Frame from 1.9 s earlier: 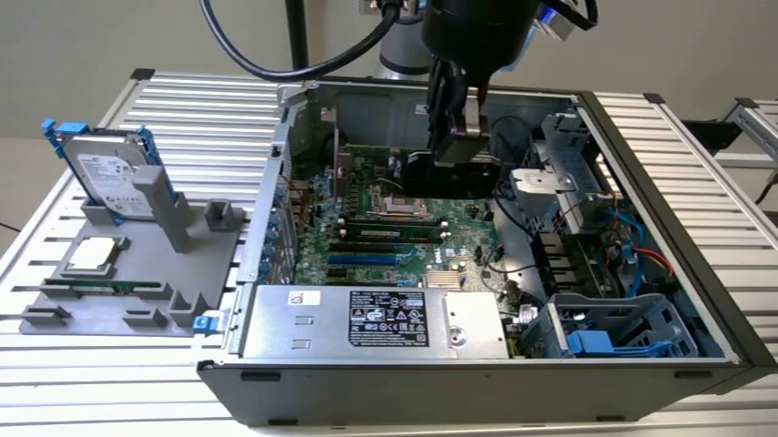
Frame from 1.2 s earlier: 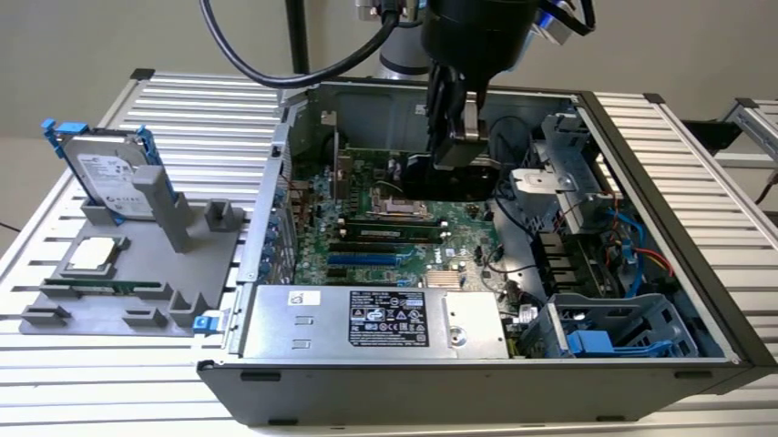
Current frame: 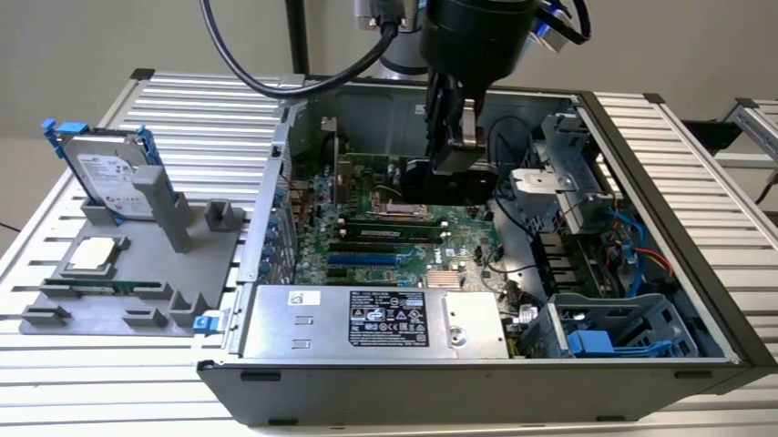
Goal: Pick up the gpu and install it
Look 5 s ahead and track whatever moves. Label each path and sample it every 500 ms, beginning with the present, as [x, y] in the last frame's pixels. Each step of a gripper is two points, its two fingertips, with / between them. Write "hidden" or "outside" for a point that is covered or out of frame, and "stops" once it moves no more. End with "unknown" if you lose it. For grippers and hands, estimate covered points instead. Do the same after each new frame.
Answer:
graphics card with black cooler: [415, 178] [414, 181] [413, 183] [413, 185] [413, 186] [413, 188] [412, 189] stops
gripper: [434, 180]/[434, 180] [434, 182]/[434, 182] [433, 183]/[433, 183] [433, 185]/[433, 185] [433, 187]/[433, 187] [432, 189]/[432, 189] [432, 190]/[432, 190] [431, 192]/[431, 192] stops

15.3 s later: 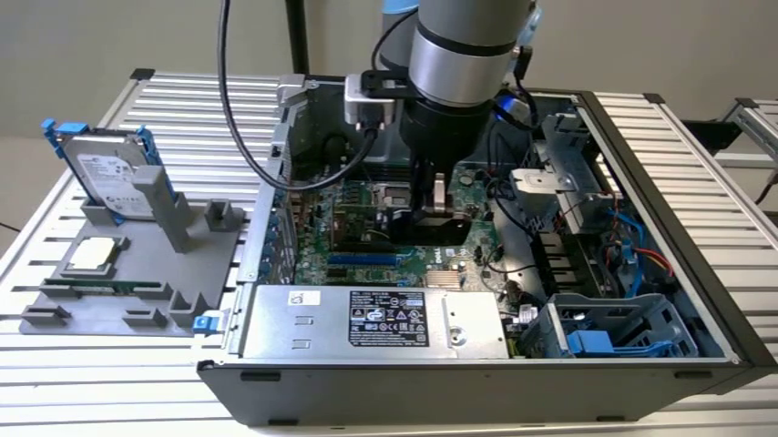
graphics card with black cooler: [400, 226] [393, 228] [388, 228] [383, 228] [376, 230] [370, 232] [365, 234] [361, 237] [359, 238] [363, 239] [364, 241]
gripper: [417, 226]/[417, 226] [408, 227]/[408, 227] [404, 228]/[404, 228] [400, 229]/[400, 229] [398, 230]/[398, 230] [389, 234]/[389, 234] [379, 237]/[379, 237] [376, 238]/[376, 238] [376, 240]/[376, 240] [382, 240]/[382, 240] [382, 244]/[382, 244]

